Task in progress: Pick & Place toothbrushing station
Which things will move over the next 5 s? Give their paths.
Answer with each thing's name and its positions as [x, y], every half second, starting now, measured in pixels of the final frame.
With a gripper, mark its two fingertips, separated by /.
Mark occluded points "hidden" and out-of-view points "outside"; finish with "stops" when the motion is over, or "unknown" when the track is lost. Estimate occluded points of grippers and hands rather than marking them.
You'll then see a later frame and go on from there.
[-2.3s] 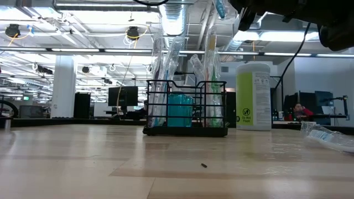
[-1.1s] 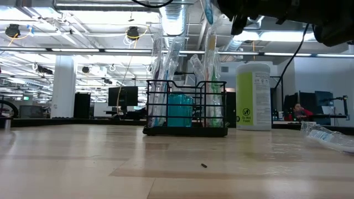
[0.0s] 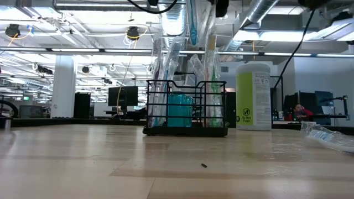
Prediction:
blue toothbrush in clear wrapper: [194, 12] [195, 12] [197, 11] [212, 11] [223, 19] [223, 29] [221, 34] [217, 41] [217, 42] stops
robot's right gripper: outside outside outside outside outside [213, 18]/[214, 19] [211, 23]/[211, 24] [207, 31]/[208, 32] [206, 35]/[206, 35] stops

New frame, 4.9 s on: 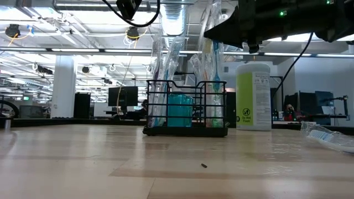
blue toothbrush in clear wrapper: [216, 45] [218, 44] [220, 43] [222, 43] [223, 43] [225, 44] [222, 57] [220, 68] [219, 66] stops
robot's right gripper: [206, 37]/[207, 37] [211, 40]/[211, 40] [211, 35]/[212, 35] [213, 32]/[214, 34] [214, 28]/[216, 31] [214, 30]/[216, 32] [213, 43]/[214, 44] [209, 57]/[210, 58] [209, 56]/[211, 58] [209, 49]/[211, 52] [210, 41]/[212, 44]

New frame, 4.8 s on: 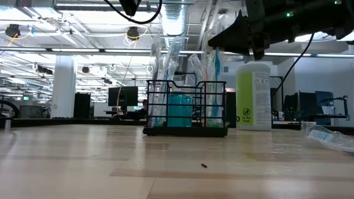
blue toothbrush in clear wrapper: [218, 62] [219, 65] [220, 69] [220, 73] stops
robot's right gripper: [210, 44]/[211, 46] [211, 47]/[212, 48] [212, 51]/[214, 54] [218, 36]/[222, 43] [235, 21]/[237, 28] [270, 5]/[266, 15] [308, 29]/[301, 43] [320, 63]/[316, 75] [312, 111]/[310, 118] [305, 120]/[304, 126] [304, 120]/[304, 126]

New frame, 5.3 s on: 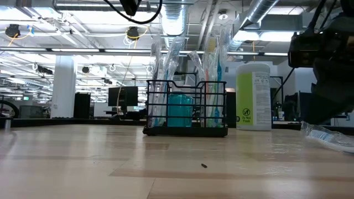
white and teal toothbrush in clear wrapper: [339, 142] [339, 144] [327, 118] [303, 70] [248, 17] [224, 2] hidden hidden hidden hidden hidden
robot's right gripper: [303, 120]/[303, 126] [301, 137]/[301, 140] [277, 105]/[277, 105] [250, 42]/[250, 42] outside outside outside outside outside outside outside

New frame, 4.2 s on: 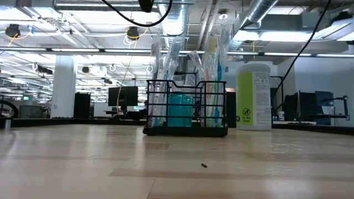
white and teal toothbrush in clear wrapper: hidden hidden hidden [176, 8] [175, 9] [172, 10] [155, 12] [151, 18] [155, 30] [158, 42] [161, 61]
robot's left gripper: outside outside outside outside outside outside outside outside [157, 6]/[158, 6] [160, 16]/[161, 15] [165, 35]/[165, 35]

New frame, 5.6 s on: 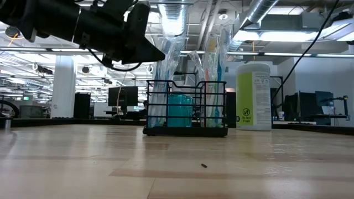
robot's left gripper: [162, 57]/[162, 57] [159, 48]/[162, 46] [153, 56]/[159, 53] [141, 34]/[146, 28] [104, 45]/[100, 36] [57, 77]/[47, 68] outside outside outside outside outside

